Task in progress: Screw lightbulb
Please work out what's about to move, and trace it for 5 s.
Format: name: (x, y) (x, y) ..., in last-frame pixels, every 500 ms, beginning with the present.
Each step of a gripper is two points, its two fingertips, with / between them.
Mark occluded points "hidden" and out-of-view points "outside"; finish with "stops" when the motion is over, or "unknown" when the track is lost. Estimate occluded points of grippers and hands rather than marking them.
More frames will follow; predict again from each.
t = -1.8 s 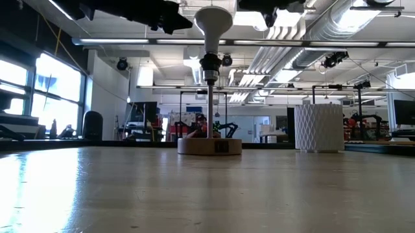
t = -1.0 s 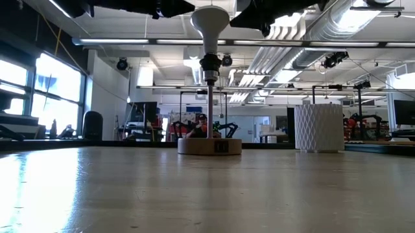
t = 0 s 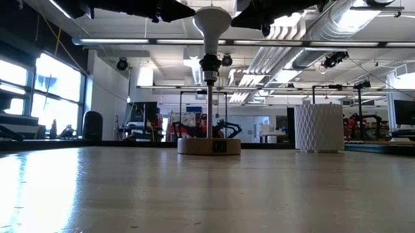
robot's left gripper: (195, 13)/(195, 13) (189, 33)/(189, 33) (192, 20)/(192, 20) (192, 20)/(192, 20) (183, 38)/(183, 38) (191, 13)/(191, 13) (182, 36)/(182, 36) (190, 11)/(190, 11) (183, 34)/(183, 34) (189, 24)/(189, 24) (187, 25)/(187, 25)
robot's right gripper: (231, 25)/(231, 25) (228, 6)/(228, 6) (232, 27)/(232, 27) (227, 29)/(227, 29) (233, 2)/(233, 2) (224, 29)/(224, 29) outside (227, 35)/(227, 35) (225, 18)/(225, 18) (229, 38)/(229, 38) (224, 18)/(224, 18)

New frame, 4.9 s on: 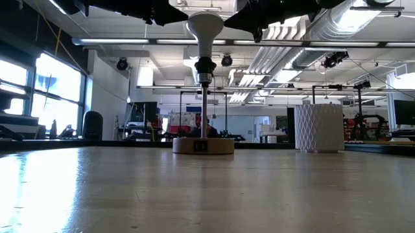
robot's left gripper: (189, 19)/(189, 19) (179, 37)/(179, 37) (189, 17)/(189, 17) (183, 34)/(183, 34) (188, 17)/(188, 17) (187, 23)/(187, 23) (187, 25)/(187, 25) (184, 22)/(184, 22) (190, 18)/(190, 18) (187, 27)/(187, 27) (187, 32)/(187, 32)
robot's right gripper: (225, 24)/(225, 24) (229, 10)/(229, 10) (225, 26)/(225, 26) (223, 9)/(223, 9) (226, 32)/(226, 32) (223, 27)/(223, 27) (220, 17)/(220, 17) (222, 11)/(222, 11) (222, 31)/(222, 32) (222, 25)/(222, 25) (220, 7)/(220, 7)

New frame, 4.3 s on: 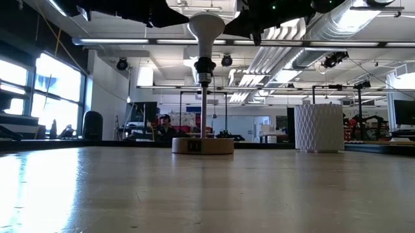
robot's left gripper: (189, 22)/(189, 22) (189, 30)/(189, 30) (181, 23)/(181, 23) (191, 26)/(191, 26) (190, 31)/(190, 31) (186, 30)/(186, 30) (190, 18)/(190, 18) (190, 22)/(190, 22) (193, 30)/(193, 30) (186, 28)/(186, 28) (190, 19)/(190, 19)
robot's right gripper: (220, 30)/(220, 30) (219, 12)/(219, 12) (229, 13)/(229, 13) (223, 31)/(223, 31) (225, 21)/(225, 21) (229, 15)/(229, 15) (226, 31)/(226, 31) (223, 29)/(223, 29) (218, 14)/(218, 14) (225, 8)/(225, 8) (225, 37)/(225, 37)

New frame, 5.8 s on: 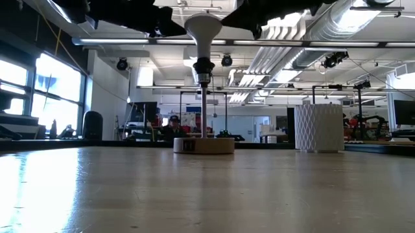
robot's left gripper: (188, 31)/(188, 31) (189, 33)/(189, 33) (192, 19)/(192, 19) (192, 28)/(192, 28) (189, 38)/(189, 38) (190, 16)/(190, 16) (192, 29)/(192, 29) (193, 39)/(193, 39) (191, 22)/(191, 22) (194, 29)/(194, 29) (193, 34)/(193, 34)
robot's right gripper: (222, 25)/(222, 25) (228, 15)/(228, 15) (230, 35)/(230, 35) (226, 29)/(226, 29) (226, 17)/(226, 17) (232, 31)/(232, 31) (226, 28)/(226, 28) (222, 13)/(222, 13) (231, 35)/(231, 35) (226, 34)/(226, 34) (222, 23)/(222, 23)

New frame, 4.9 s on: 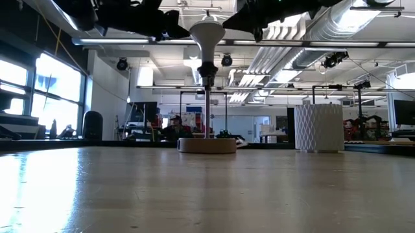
robot's left gripper: (192, 34)/(192, 34) (190, 37)/(190, 37) (194, 22)/(194, 22) (194, 32)/(194, 32) (194, 38)/(194, 38) (189, 53)/(189, 53) (169, 88)/(169, 88) (176, 93)/(176, 93) (197, 108)/(197, 108) (210, 111)/(210, 111) (211, 109)/(211, 109)
robot's right gripper: (223, 26)/(223, 26) (230, 15)/(230, 15) (232, 33)/(232, 33) (228, 33)/(228, 33) (233, 22)/(233, 22) (242, 45)/(242, 45) (244, 62)/(244, 62) (243, 68)/(243, 69) (232, 60)/(232, 70) (215, 28)/(219, 42) outside/(221, 9)

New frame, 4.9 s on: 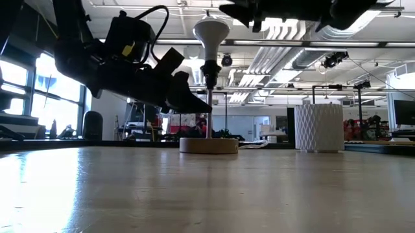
robot's left gripper: (210, 110)/(210, 110) (212, 108)/(212, 108) (212, 108)/(212, 108) (211, 108)/(211, 108) (211, 108)/(211, 108) (211, 108)/(211, 108) (211, 108)/(211, 108) (211, 85)/(211, 85) (200, 30)/(200, 30) (194, 44)/(194, 44) (183, 33)/(183, 33)
robot's right gripper: outside/(219, 9) (225, 8)/(231, 18) (226, 8)/(231, 18) (226, 9)/(231, 18) (226, 9)/(231, 19) (226, 9)/(231, 19) (226, 9)/(231, 19) (238, 18)/(238, 18) (235, 7)/(235, 7) (235, 22)/(235, 22) (245, 39)/(245, 39)

